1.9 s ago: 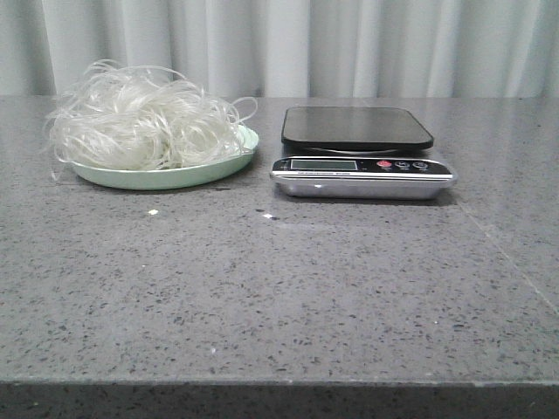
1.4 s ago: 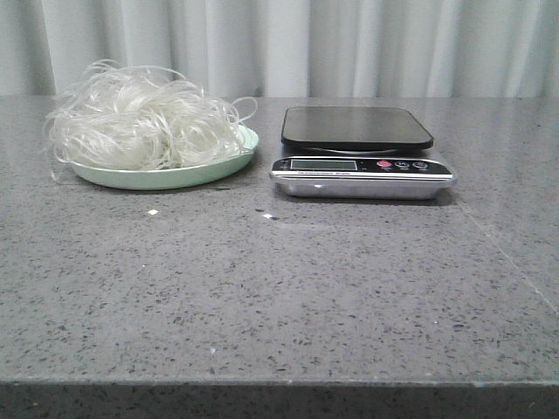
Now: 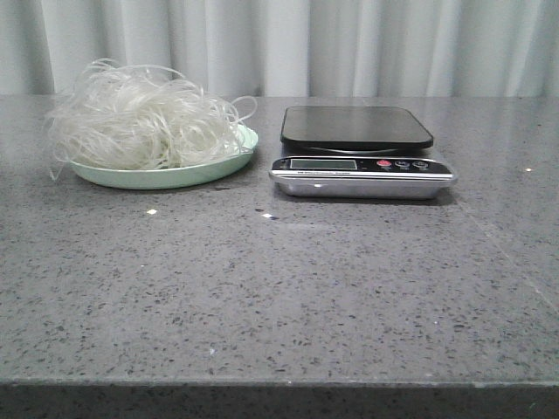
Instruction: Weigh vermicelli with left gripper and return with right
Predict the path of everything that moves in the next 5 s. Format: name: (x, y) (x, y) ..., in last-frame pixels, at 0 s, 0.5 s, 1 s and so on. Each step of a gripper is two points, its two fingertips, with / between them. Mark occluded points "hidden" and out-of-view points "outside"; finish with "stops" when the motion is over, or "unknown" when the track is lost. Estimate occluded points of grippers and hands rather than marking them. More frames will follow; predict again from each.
white vermicelli bundle: (145, 120) (145, 121) (148, 129) (150, 129) (104, 126) (66, 124) hidden (338, 77) (350, 86) (358, 93) (359, 93)
pale green plate: (162, 155) (162, 155) (162, 155) (162, 155) (123, 156) (92, 156) stops
left gripper: outside (87, 68)/(158, 62) (110, 124)/(180, 132) (145, 124)/(159, 123) (99, 116)/(113, 114) (61, 109)/(75, 107) outside (330, 52)/(346, 49) (343, 65)/(359, 62) (351, 77)/(367, 75) (323, 73)/(382, 74)

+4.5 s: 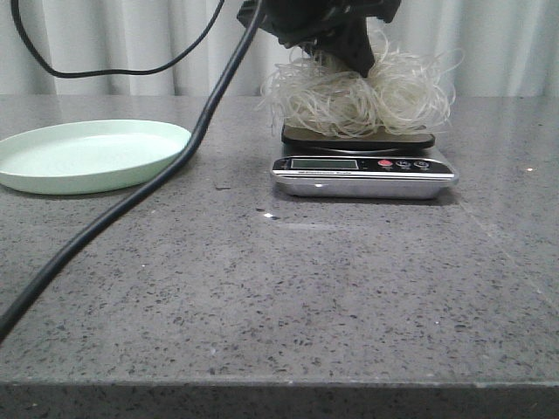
left gripper: (351, 77)/(367, 75) (323, 73)/(382, 74) outside outside outside outside outside outside outside outside outside
right gripper: outside outside outside outside outside outside outside outside outside (339, 58)/(403, 55) (344, 75)/(384, 72)

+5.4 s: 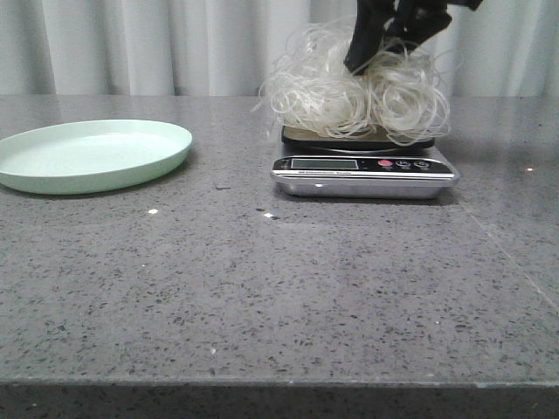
white vermicelli bundle: (355, 86) hidden (99, 54) (99, 70) (99, 95) (99, 120) stops
right gripper: (352, 72)/(369, 70) outside (100, 11)/(116, 11) (99, 10)/(126, 13) (97, 7)/(143, 17) (95, 4)/(159, 20) outside outside outside outside outside

